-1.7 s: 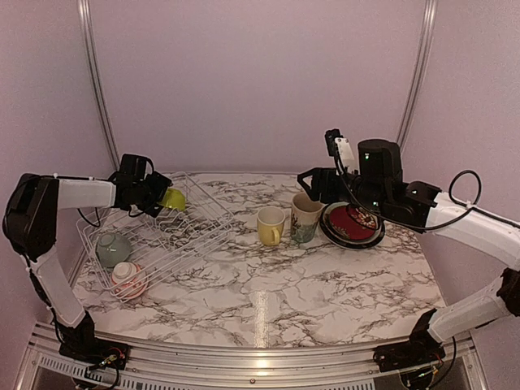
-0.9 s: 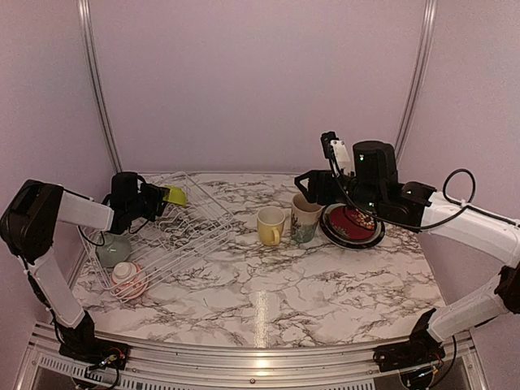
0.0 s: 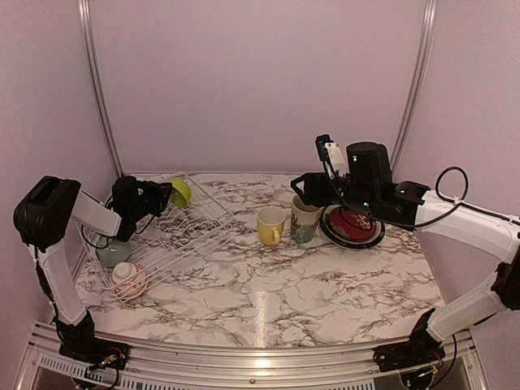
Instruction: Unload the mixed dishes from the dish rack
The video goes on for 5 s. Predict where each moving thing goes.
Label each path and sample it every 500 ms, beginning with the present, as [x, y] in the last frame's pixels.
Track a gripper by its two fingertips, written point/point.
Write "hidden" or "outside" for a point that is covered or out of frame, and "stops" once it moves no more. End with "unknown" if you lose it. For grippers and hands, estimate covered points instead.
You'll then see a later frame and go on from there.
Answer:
lime green bowl: [178, 193] [180, 194] [182, 196] [181, 195] [178, 181] [202, 167] [245, 195] hidden hidden hidden [300, 278]
robot's left gripper: [170, 189]/[170, 184] [175, 185]/[178, 168] [179, 190]/[188, 178] [187, 184]/[188, 182] [183, 167]/[183, 166] [214, 159]/[215, 159] [253, 199]/[254, 200] [298, 279]/[299, 281] [302, 288]/[302, 290] [300, 289]/[300, 299] [296, 252]/[300, 276]
robot's right gripper: [293, 183]/[312, 182] [291, 186]/[310, 184] [290, 187]/[308, 185] [290, 187]/[309, 185] [290, 187]/[310, 185] [297, 180]/[318, 179] [339, 166]/[365, 170] [375, 171]/[400, 178] [376, 176]/[401, 183] [367, 180]/[392, 187] [341, 203]/[365, 204]

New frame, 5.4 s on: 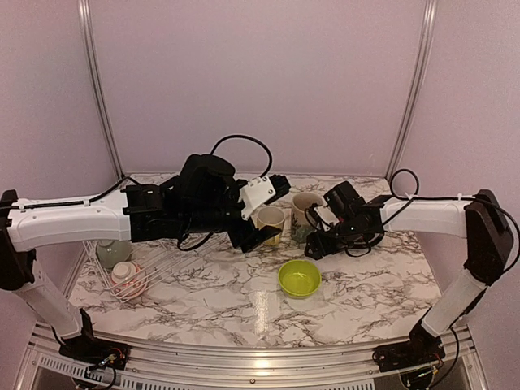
lime green bowl: [300, 279] [300, 278] [310, 274] [326, 270] stops
robot's left gripper: [264, 201]/[279, 232] [232, 168]/[258, 193] [224, 166]/[252, 189] [218, 168]/[247, 190] [186, 156]/[217, 168] [124, 190]/[154, 184] [94, 240]/[118, 226] [95, 247]/[116, 235] [98, 245]/[115, 236] [99, 243]/[114, 236] [100, 243]/[119, 235]
robot's right gripper: [307, 253]/[327, 247] [305, 267]/[317, 262] [319, 260]/[320, 259] [344, 262]/[346, 262] [343, 257]/[361, 257] [344, 203]/[368, 204] [343, 203]/[367, 203] stops

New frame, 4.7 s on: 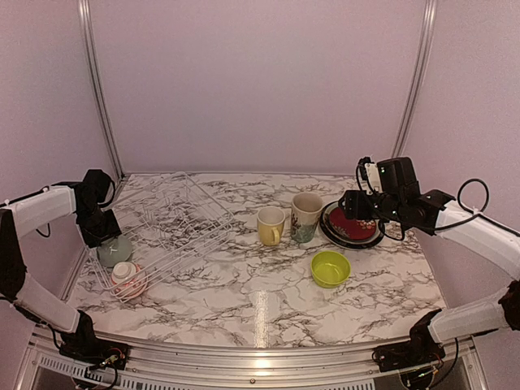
pale grey-green bowl: [115, 249] [115, 249] [115, 249] [117, 247] [119, 247] [119, 241] [120, 220] [135, 195] [157, 182] [177, 178] [190, 181]
robot's left gripper: [100, 243]/[115, 236] [100, 243]/[119, 235] [98, 241]/[119, 234] [102, 237]/[117, 231] [104, 236]/[118, 231] [103, 231]/[117, 224] [103, 211]/[117, 203] [113, 187]/[125, 175] [141, 181]/[148, 167] [164, 181]/[169, 167] [177, 180]/[182, 167]
robot's right gripper: [340, 203]/[363, 203] [340, 204]/[363, 204] [339, 203]/[363, 203] [339, 204]/[362, 204] [338, 204]/[361, 204] [337, 203]/[360, 203] [330, 195]/[352, 195] [284, 163]/[304, 165] [210, 160]/[223, 168] [189, 171]/[198, 180] [191, 169]/[193, 172]

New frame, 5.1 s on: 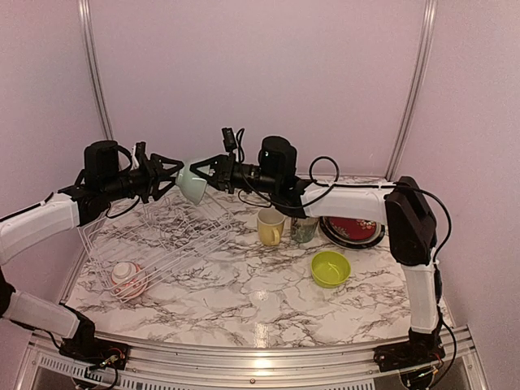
pale grey-green bowl: [192, 181] [203, 184] [282, 172] [323, 218] [331, 243] [333, 256] [335, 262] [332, 264] stops
robot's left gripper: [178, 179]/[183, 166] [175, 181]/[185, 165] [160, 164]/[177, 150] [168, 169]/[185, 153] [168, 167]/[185, 151] [168, 168]/[185, 153] [168, 170]/[185, 154] [167, 171]/[185, 156] [167, 181]/[187, 168] [141, 216]/[169, 210] [108, 254]/[140, 252]
robot's right gripper: [192, 169]/[193, 171] [200, 176]/[201, 177] [271, 177]/[273, 176] [326, 240]/[328, 239] [322, 260]/[324, 258] [317, 268]/[319, 266] [321, 276]/[323, 273] [315, 274]/[325, 264] [301, 256]/[318, 243] [287, 209]/[307, 200] [280, 212]/[300, 201]

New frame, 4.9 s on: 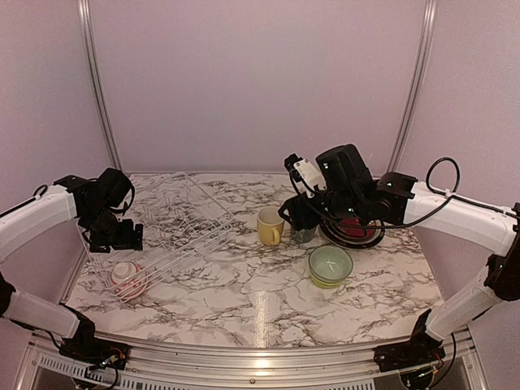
red and white patterned bowl: [128, 280] [128, 280] [128, 280] [128, 280] [127, 271] [134, 248] [157, 211] [198, 182] [222, 187] [230, 190] [232, 187]
robot's left gripper: [110, 250]/[141, 248] [108, 267]/[137, 266] [112, 272]/[133, 271] [114, 271]/[131, 270] [113, 266]/[130, 265] [115, 244]/[131, 242] [135, 206]/[149, 200] [178, 185]/[185, 177] [206, 193]/[211, 185] [214, 196]/[218, 187] [215, 192]/[219, 184]
robot's right gripper: [280, 212]/[300, 202] [280, 214]/[300, 202] [280, 217]/[300, 205] [282, 218]/[302, 206] [283, 217]/[303, 206] [281, 214]/[303, 204] [269, 202]/[290, 196] [234, 200]/[248, 198] [221, 190]/[229, 191] [229, 180]/[231, 182] [230, 180]/[230, 181]

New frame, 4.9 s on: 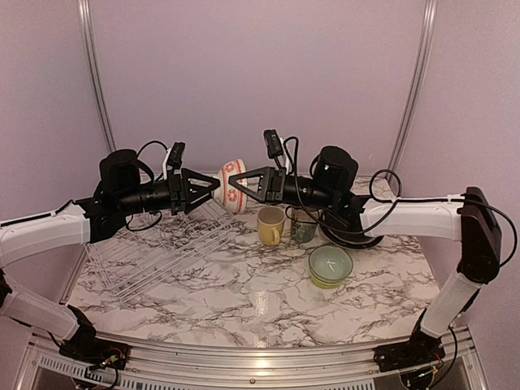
red and white patterned bowl: [232, 186] [236, 192] [265, 200] [305, 223] [320, 237] [333, 248] [333, 253] [332, 258] stops
robot's left gripper: [215, 192]/[219, 184] [208, 195]/[218, 183] [195, 195]/[212, 185] [197, 192]/[215, 183] [199, 193]/[217, 182] [199, 193]/[217, 182] [200, 193]/[218, 183] [200, 193]/[218, 183] [200, 193]/[218, 183] [193, 189]/[213, 180] [147, 143]/[171, 132]
robot's right gripper: [230, 180]/[230, 180] [232, 190]/[232, 190] [263, 194]/[264, 194] [293, 236]/[295, 235] [313, 250]/[314, 249] [318, 257]/[319, 256] [317, 265]/[318, 264] [319, 269]/[320, 268] [314, 268]/[326, 259] [313, 234]/[334, 222] [347, 170]/[382, 166]

